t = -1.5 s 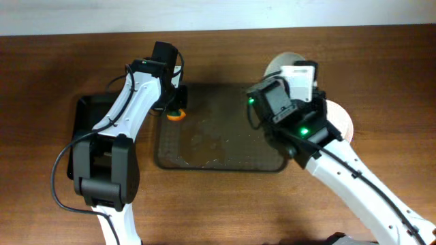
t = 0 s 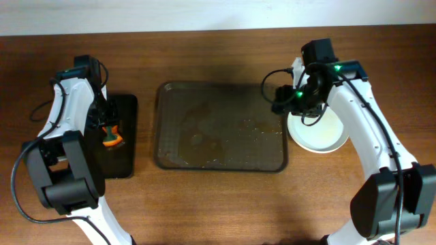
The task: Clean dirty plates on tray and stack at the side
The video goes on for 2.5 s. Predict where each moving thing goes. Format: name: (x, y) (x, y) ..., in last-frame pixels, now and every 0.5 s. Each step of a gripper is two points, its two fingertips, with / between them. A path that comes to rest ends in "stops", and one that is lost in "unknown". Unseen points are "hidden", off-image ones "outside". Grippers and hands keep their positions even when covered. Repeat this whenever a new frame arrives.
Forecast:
robot's left gripper: (101, 128)/(112, 126) (108, 91)/(144, 89) (108, 91)/(144, 89) (108, 91)/(145, 90) (93, 96)/(135, 95) (113, 152)/(152, 157)
robot's right gripper: (272, 108)/(292, 110) (302, 105)/(342, 104) (322, 119)/(363, 117) (300, 151)/(334, 147) stops

